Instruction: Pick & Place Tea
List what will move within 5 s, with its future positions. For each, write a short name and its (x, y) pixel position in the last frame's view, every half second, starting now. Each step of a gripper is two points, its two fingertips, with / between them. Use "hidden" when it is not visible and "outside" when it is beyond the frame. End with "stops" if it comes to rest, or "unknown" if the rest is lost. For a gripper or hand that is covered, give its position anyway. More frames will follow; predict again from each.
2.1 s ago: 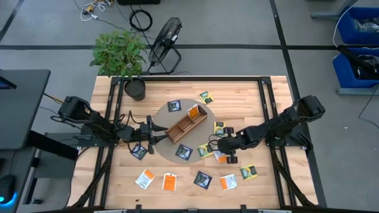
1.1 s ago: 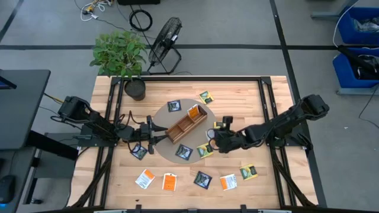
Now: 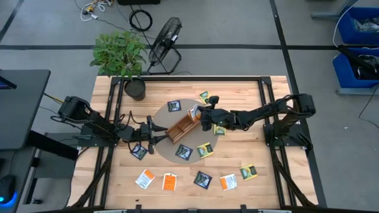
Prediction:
robot's right gripper: (198, 107)/(198, 107) (198, 105)/(198, 105) (197, 107)/(197, 106) (198, 106)/(199, 103) (200, 117)/(200, 112) (211, 144)/(210, 138) (229, 172)/(227, 166) (234, 178)/(232, 171) (234, 182)/(232, 174) (234, 178)/(233, 171) (233, 173)/(233, 172)

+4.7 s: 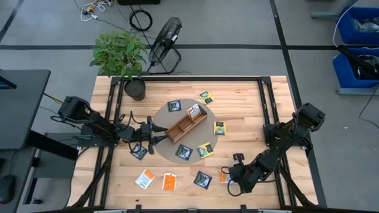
orange and white tea bag: (229, 177) (229, 173) hidden (227, 163) (226, 163) (226, 162) (224, 159) (220, 152) (216, 138) hidden (200, 117)
robot's right gripper: (233, 176)/(233, 172) (233, 167)/(233, 166) (231, 159)/(230, 157) (229, 157)/(226, 149) (229, 162)/(229, 153) (228, 162)/(228, 154) (228, 160)/(228, 155) (227, 152)/(227, 152) (218, 129)/(218, 129) (207, 114)/(207, 114) (203, 107)/(203, 107)

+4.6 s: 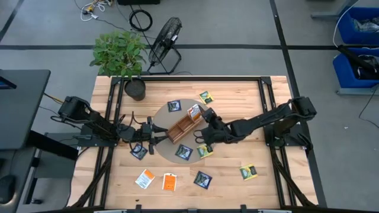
robot's left gripper: (168, 130)/(169, 136) (168, 130)/(169, 136) (168, 130)/(169, 136) (168, 131)/(169, 137) (168, 131)/(169, 137) (168, 131)/(169, 137) (168, 131)/(169, 137) (168, 131)/(169, 137) (168, 131)/(169, 137) (168, 132)/(169, 138) (177, 150)/(176, 157)
robot's right gripper: (206, 111)/(206, 111) (202, 107)/(202, 107) (197, 107)/(197, 107) (199, 108)/(199, 108) (199, 110)/(199, 110) (197, 112)/(196, 111) (197, 113)/(193, 108) (195, 126)/(193, 119) (194, 149)/(192, 142) (206, 147)/(204, 140) (213, 152)/(212, 145)

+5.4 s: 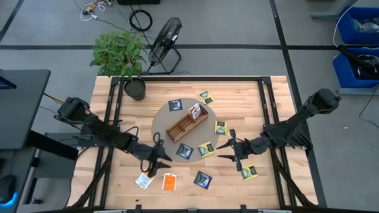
orange tea bag: (169, 182) (169, 182) (169, 182) (169, 182) (170, 183) (170, 183) (176, 178) (187, 166) (197, 150) (202, 141) (204, 137)
robot's left gripper: (172, 162)/(171, 168) (165, 170)/(164, 176) (165, 169)/(165, 175) (166, 172)/(165, 178) (170, 176)/(170, 181) (169, 178)/(169, 179) (174, 173)/(174, 173) (189, 158)/(189, 158) (197, 144)/(197, 144) (199, 135)/(199, 135) (200, 131)/(200, 131)
robot's right gripper: (217, 156)/(216, 149) (219, 159)/(218, 152) (219, 159)/(218, 152) (219, 157)/(218, 150) (219, 157)/(218, 150) (219, 157)/(218, 150) (219, 156)/(218, 149) (216, 149)/(216, 142) (213, 146)/(212, 139) (210, 140)/(210, 134) (206, 136)/(206, 130)

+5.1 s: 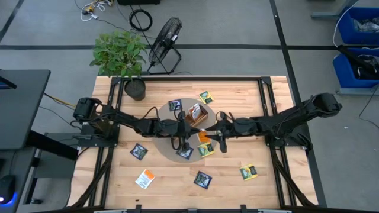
orange tea bag: (204, 136) (203, 137) (203, 135) (203, 133) (204, 130) (203, 123) (201, 116) (200, 111) (199, 112) stops
robot's left gripper: (200, 131)/(200, 131) (200, 132)/(200, 132) (200, 131)/(200, 131) (200, 132)/(200, 137) (184, 137)/(184, 142) (175, 146)/(174, 151) stops
robot's right gripper: (205, 136)/(205, 130) (205, 134)/(206, 129) (205, 131)/(205, 130) (205, 130)/(205, 130) (207, 128)/(207, 128) (208, 119)/(208, 119) (202, 111)/(202, 111) (201, 109)/(201, 109) (199, 109)/(199, 109) (199, 111)/(199, 110) (199, 112)/(198, 107)

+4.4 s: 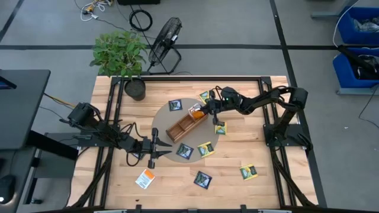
robot's left gripper: (172, 146)/(172, 151) (172, 146)/(172, 151) (172, 146)/(172, 151) (174, 147)/(174, 152) (175, 148)/(174, 153) (174, 150)/(174, 155) (175, 158)/(175, 163) (165, 176)/(164, 180) (153, 185)/(153, 188) (144, 188)/(145, 191) (146, 186)/(147, 189)
robot's right gripper: (199, 110)/(199, 110) (199, 111)/(199, 106) (199, 111)/(199, 105) (203, 125)/(201, 119) (215, 135)/(213, 128) (223, 143)/(221, 136) (227, 142)/(225, 135) stops

